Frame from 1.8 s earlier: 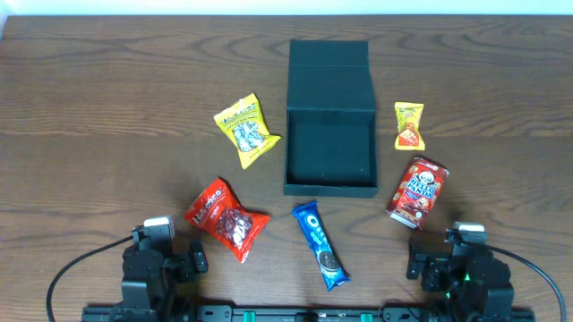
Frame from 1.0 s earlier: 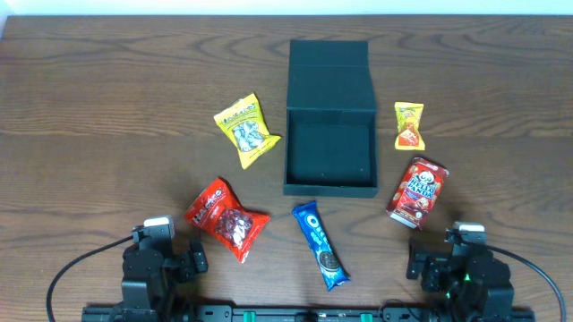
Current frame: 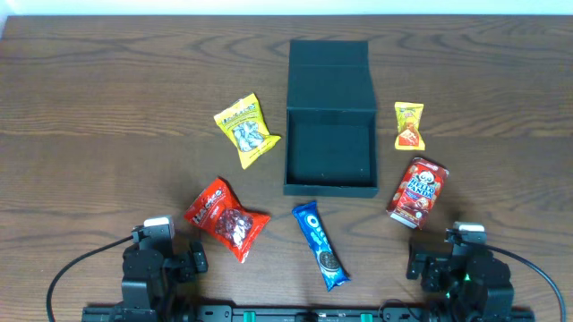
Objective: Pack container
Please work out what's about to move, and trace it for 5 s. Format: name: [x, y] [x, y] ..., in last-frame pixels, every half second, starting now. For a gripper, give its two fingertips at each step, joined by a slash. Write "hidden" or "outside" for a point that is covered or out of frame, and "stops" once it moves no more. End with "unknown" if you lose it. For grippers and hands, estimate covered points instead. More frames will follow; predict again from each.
robot's left gripper: [153, 238]/[197, 233] [153, 238]/[197, 233] [153, 238]/[197, 233] [151, 233]/[196, 228] [165, 187]/[210, 181] [239, 120]/[281, 119] [237, 119]/[274, 103] [235, 136]/[270, 121] [232, 139]/[267, 124] [235, 141]/[267, 129] [238, 139]/[260, 131]

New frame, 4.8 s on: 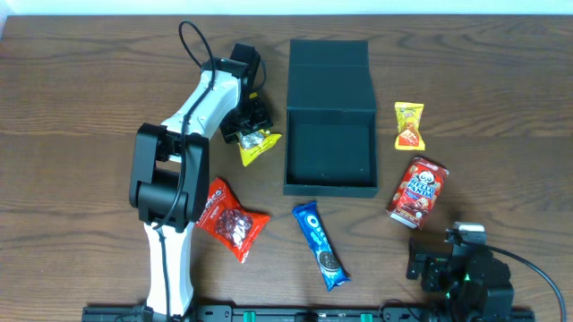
large yellow candy bag: [249, 129] [249, 128] [250, 127] [249, 124] [251, 117] [291, 116] [344, 138] [357, 146] [353, 152] [347, 154] [346, 155]
robot's left gripper: [238, 139]/[263, 130] [241, 138]/[257, 132] [244, 137]/[256, 133] [248, 134]/[254, 132] [241, 122]/[246, 120] [288, 126]/[293, 126] [345, 143]/[350, 144] [352, 151]/[357, 151] [349, 156]/[353, 156] [340, 157]/[352, 157] [327, 144]/[355, 145]

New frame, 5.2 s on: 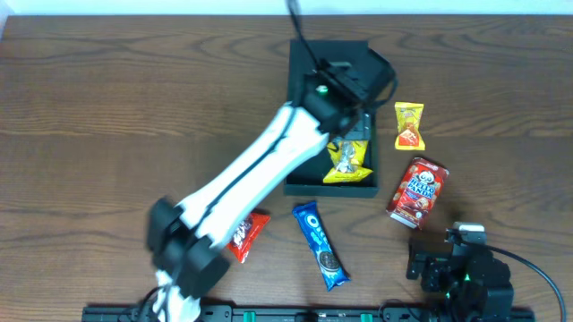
robot's left gripper: [310, 124]/[351, 124] [235, 148]/[286, 139] [199, 234]/[235, 205] [210, 233]/[247, 209] [214, 229]/[248, 206] [211, 229]/[245, 208] [214, 227]/[242, 210] [218, 224]/[238, 212] [221, 222]/[236, 213] [225, 218]/[234, 213] [224, 215]/[231, 211]

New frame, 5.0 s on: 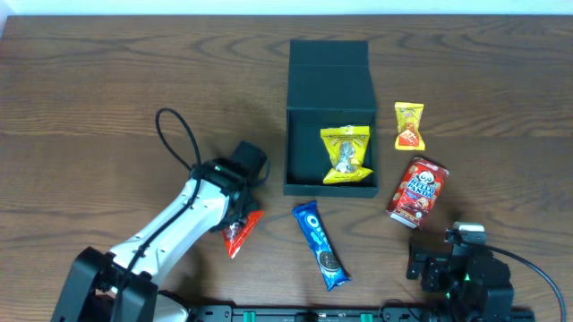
red candy bag: [226, 216] [235, 168] [278, 148] [308, 136] [310, 141] stops
robot's left gripper: [224, 215]/[231, 211] [232, 163]/[239, 161] [285, 127]/[291, 129] [305, 133]/[310, 135] [311, 140]/[316, 142] [311, 146]/[314, 147] [311, 145]/[315, 146] [302, 140]/[317, 145] [296, 134]/[323, 143] [268, 107]/[314, 120] [176, 153]/[228, 158]

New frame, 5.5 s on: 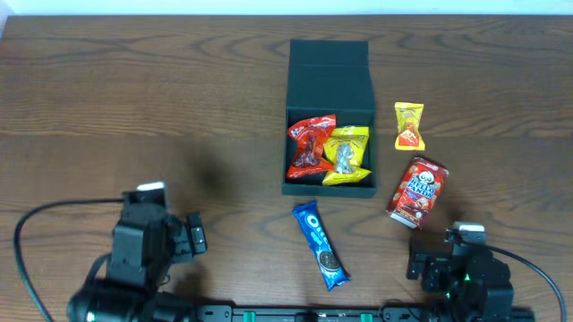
robot's left gripper: [148, 222]/[197, 216] [153, 224]/[199, 216] [155, 231]/[200, 232] [161, 229]/[206, 233] stops
robot's right gripper: [412, 240]/[459, 242] [412, 240]/[459, 242] [412, 240]/[459, 242] [412, 240]/[459, 242] [412, 240]/[459, 242] [412, 240]/[459, 242] [412, 240]/[459, 242] [413, 216]/[462, 216] [339, 225]/[380, 216] [308, 247]/[348, 233] [308, 250]/[348, 233]

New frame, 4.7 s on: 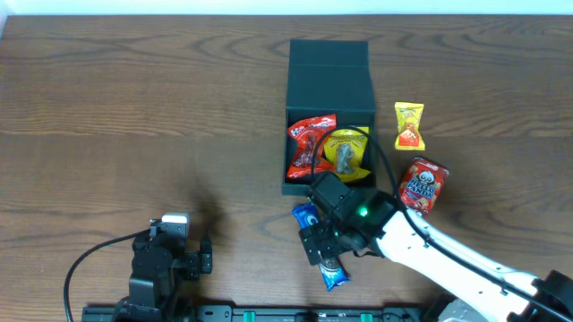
blue Oreo packet: [321, 245] [321, 245] [321, 245] [321, 245] [321, 245] [321, 246] [321, 246] [321, 247] [320, 249] [319, 256] [309, 198]
robot's right gripper: [308, 251]/[348, 235] [312, 251]/[351, 234] [308, 247]/[346, 230] [303, 247]/[340, 231] [306, 247]/[331, 236] [310, 247]/[325, 240] [313, 246]/[322, 242] [313, 246]/[321, 243] [313, 247]/[320, 244] [312, 254]/[319, 251] [300, 196]/[308, 194]

